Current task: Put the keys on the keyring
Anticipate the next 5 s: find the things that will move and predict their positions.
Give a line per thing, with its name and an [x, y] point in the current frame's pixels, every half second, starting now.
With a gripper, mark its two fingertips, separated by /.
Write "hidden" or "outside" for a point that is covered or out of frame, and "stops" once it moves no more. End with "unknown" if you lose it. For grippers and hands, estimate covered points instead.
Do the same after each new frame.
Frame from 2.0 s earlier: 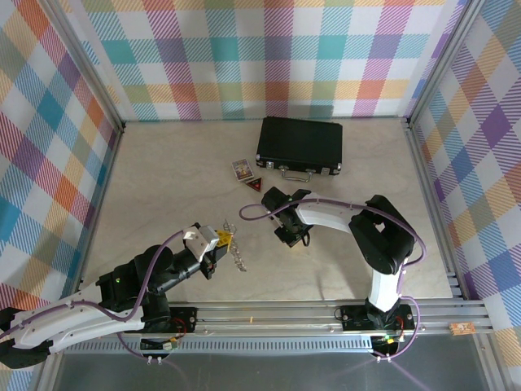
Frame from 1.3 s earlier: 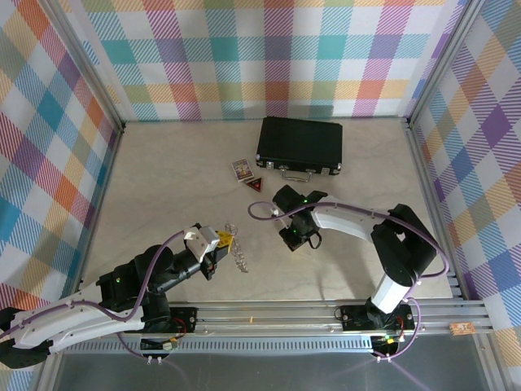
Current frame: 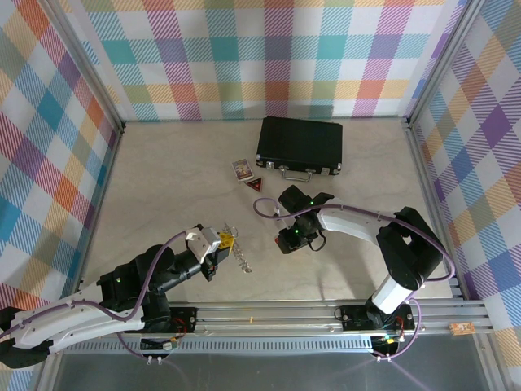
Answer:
large metal keyring with small rings: [238, 248] [238, 249] [238, 249] [238, 250] [237, 249] [241, 250] [246, 251] [254, 256] [263, 262] stops
key with red tag: [279, 242] [279, 243] [279, 243] [279, 244] [279, 244] [276, 240] [272, 236] [273, 239] [276, 250] stops
robot's left gripper: [233, 238]/[234, 239] [233, 238]/[233, 239] [233, 238]/[233, 239] [233, 238]/[233, 239] [233, 238]/[233, 239] [234, 239]/[234, 239] [240, 238]/[240, 239] [249, 248]/[250, 249] [260, 251]/[261, 252] stops
robot's right gripper: [284, 249]/[292, 246] [286, 248]/[293, 245] [285, 249]/[290, 247] [286, 249]/[289, 248] [286, 249]/[288, 249] [286, 248]/[286, 248] [275, 233]/[275, 233] [276, 237]/[276, 237] [279, 242]/[279, 242] [276, 248]/[276, 248] [277, 246]/[277, 246]

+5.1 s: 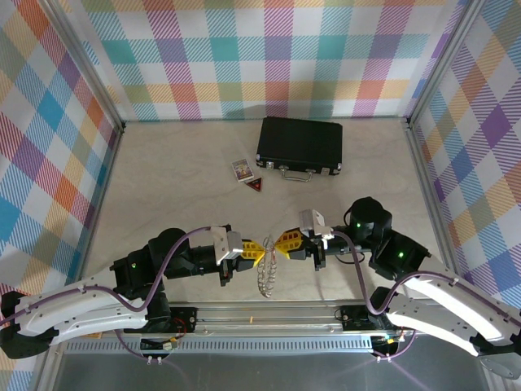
key with red tag: [273, 253] [272, 255] [272, 256] [271, 256] [270, 257] [270, 259] [269, 261] [268, 262] stops
robot's right gripper: [276, 247]/[276, 247] [275, 248]/[275, 248] [275, 249]/[275, 249] [275, 250]/[275, 250] [274, 250]/[274, 250] [273, 252]/[273, 252] [272, 255]/[272, 255] [272, 258]/[272, 258] [272, 260]/[272, 260] [271, 264]/[270, 257] [274, 248]/[274, 241]

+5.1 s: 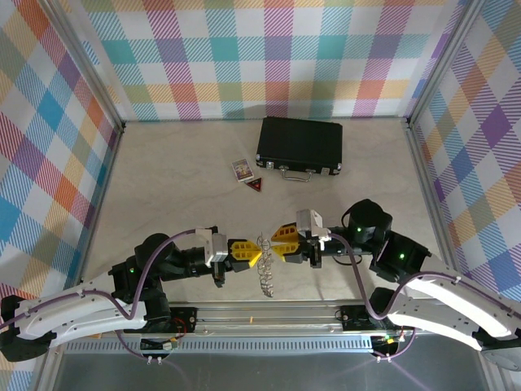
robot's left gripper: [261, 251]/[261, 252] [260, 251]/[261, 251] [261, 251]/[261, 252] [260, 252]/[260, 252] [253, 238]/[256, 244] [262, 245]/[263, 249] [263, 247]/[263, 248] [266, 250]/[266, 250] [268, 249]/[268, 250] [266, 250]/[266, 250] [256, 247]/[256, 248]
robot's right gripper: [272, 248]/[272, 241] [271, 256]/[270, 248] [267, 255]/[266, 249] [265, 252]/[265, 252] [264, 243]/[264, 243] [267, 251]/[267, 251] [267, 253]/[267, 246] [267, 253]/[267, 245] [270, 250]/[270, 250] [269, 252]/[269, 252] [266, 255]/[266, 246]

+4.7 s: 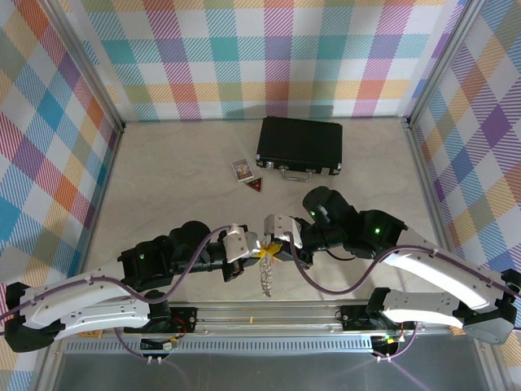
large metal keyring with small rings: [266, 266] [261, 263] [255, 260] [260, 266] [254, 263] [254, 262] [258, 262] [258, 262] [256, 263] [253, 261] [248, 260]
key with red tag: [271, 257] [267, 259] [262, 260] [263, 261] [261, 256] stops
robot's left gripper: [265, 249]/[265, 250] [258, 249]/[258, 250] [256, 252]/[257, 253] [256, 252]/[256, 253] [253, 241]/[254, 246] [253, 241]/[255, 249] [253, 241]/[255, 249] [256, 247]/[256, 248] stops
robot's right gripper: [269, 252]/[269, 252] [264, 257]/[264, 242] [263, 256]/[262, 242] [260, 253]/[260, 253] [258, 249]/[258, 249] [259, 251]/[259, 251] [259, 251]/[259, 251] [260, 250]/[260, 250] [262, 253]/[261, 244] [262, 253]/[262, 246] [262, 252]/[262, 252]

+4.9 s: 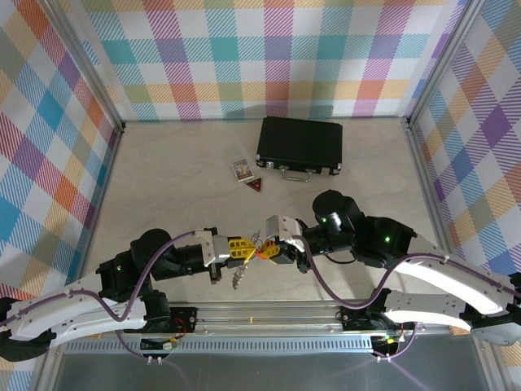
large metal keyring with small rings: [247, 260] [254, 263] [258, 269] [263, 270] [260, 269] [260, 264] stops
key with red tag: [260, 255] [260, 255] [260, 265] [261, 266] [262, 262] [263, 258] [262, 257] [262, 256] [263, 252] [264, 244] [265, 243]
robot's right gripper: [263, 252]/[263, 252] [262, 252]/[262, 248] [269, 260]/[269, 242] [260, 258]/[260, 246] [259, 254]/[259, 254] [264, 250]/[264, 250] [261, 252]/[261, 252] [261, 254]/[261, 254] [263, 254]/[263, 254] [261, 256]/[260, 248] [262, 257]/[262, 248]

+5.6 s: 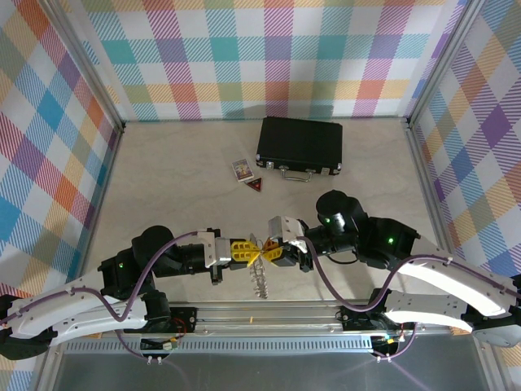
key with red tag: [267, 244] [267, 246] [262, 262] [262, 264] [263, 264] [264, 261] [264, 253] [264, 253] [263, 252] [264, 246] [267, 245]
robot's right gripper: [264, 255]/[263, 252] [263, 255]/[263, 253] [263, 262]/[263, 254] [271, 262]/[270, 244] [263, 257]/[262, 248] [261, 255]/[261, 255] stops

